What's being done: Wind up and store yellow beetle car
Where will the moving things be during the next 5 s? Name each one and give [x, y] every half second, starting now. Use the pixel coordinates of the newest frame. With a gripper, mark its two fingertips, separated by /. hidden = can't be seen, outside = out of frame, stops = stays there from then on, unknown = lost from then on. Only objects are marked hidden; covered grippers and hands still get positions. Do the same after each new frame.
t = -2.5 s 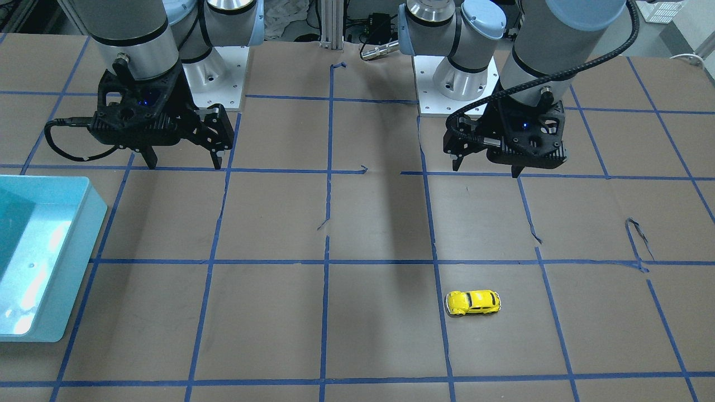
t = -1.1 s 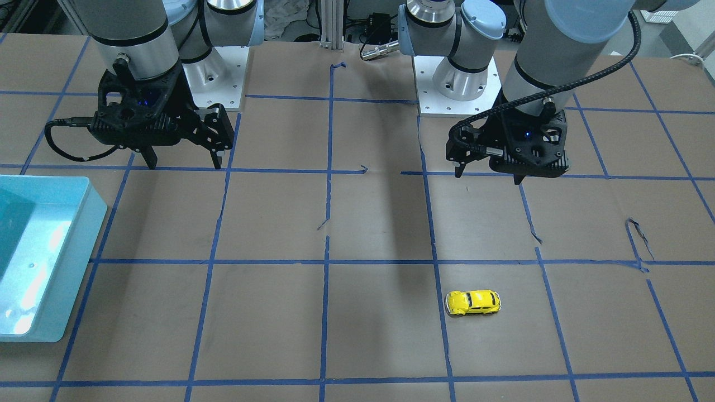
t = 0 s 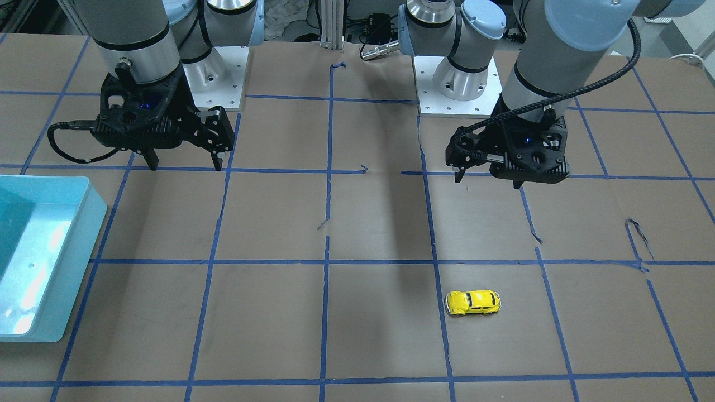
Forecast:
robot's left gripper: [512, 184]/[459, 179] [512, 184]/[459, 179] [520, 185]/[469, 186] [519, 181]/[483, 206] [505, 191]/[495, 231] [504, 232]/[506, 275] [495, 268]/[500, 311] [488, 278]/[493, 320] [483, 277]/[487, 319] [480, 280]/[483, 317] [481, 290]/[482, 311]

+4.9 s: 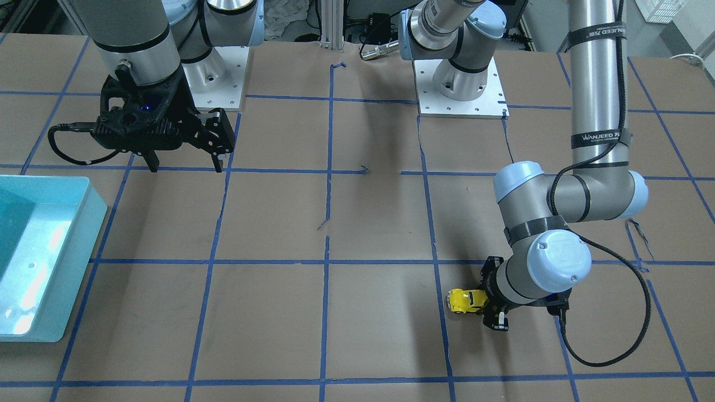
yellow beetle toy car: [474, 301] [479, 303] [477, 303] [479, 302] [481, 302] [484, 301] [490, 301] [495, 301] [501, 300] [507, 299] [513, 298]
robot's left gripper: [480, 289]/[481, 310] [485, 291]/[487, 312] [483, 291]/[485, 312] [483, 292]/[484, 312] [488, 290]/[489, 311] [492, 290]/[493, 310] [495, 290]/[496, 311] [504, 290]/[505, 310] [507, 289]/[508, 309] [514, 288]/[515, 309] [517, 287]/[518, 307]

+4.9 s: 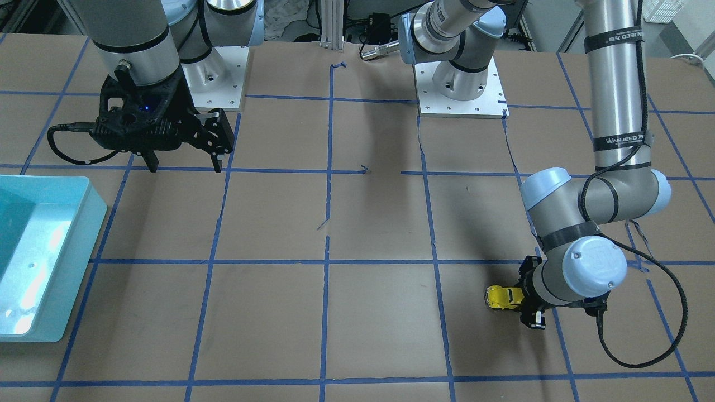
yellow beetle toy car: [513, 298] [511, 298] [483, 297] [430, 294] [347, 289] [269, 285] stops
robot's left gripper: [517, 287]/[518, 307] [519, 287]/[520, 308] [520, 274]/[524, 317] [537, 246]/[528, 288] [541, 202]/[510, 233] [509, 187]/[460, 197] [498, 181]/[447, 182] [495, 179]/[444, 177] [493, 170]/[442, 167] [494, 160]/[444, 156] [507, 143]/[457, 141]
robot's right gripper: [220, 169]/[161, 169] [220, 169]/[161, 169] [220, 170]/[161, 169] [220, 169]/[161, 169] [220, 169]/[161, 169] [220, 169]/[161, 169] [220, 169]/[160, 170] [226, 183]/[168, 184] [240, 219]/[187, 234] [257, 238]/[217, 271] [264, 256]/[243, 299]

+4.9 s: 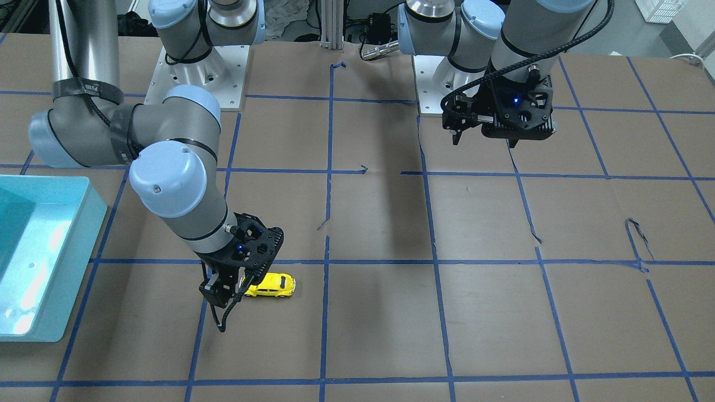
yellow beetle toy car: [267, 285] [267, 285] [267, 285] [265, 284] [175, 286] [80, 266] [9, 250] [17, 250] [26, 250] stops
robot's right gripper: [263, 254]/[240, 296] [273, 260]/[268, 303] [271, 260]/[271, 299] [267, 273]/[266, 293] [178, 274]/[172, 297] [34, 251]/[23, 275] [7, 239]/outside [32, 243]/[24, 262] [14, 229]/outside outside outside

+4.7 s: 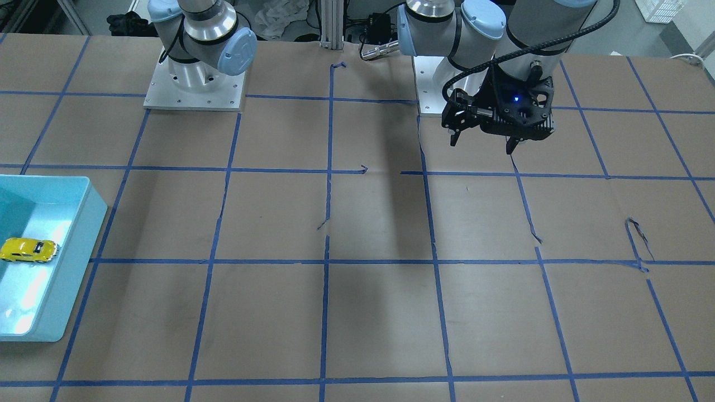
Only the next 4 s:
robot's right gripper: outside outside [99, 143]/[37, 180] [166, 149]/[100, 174] [182, 154]/[115, 166] [191, 155]/[125, 161] stops

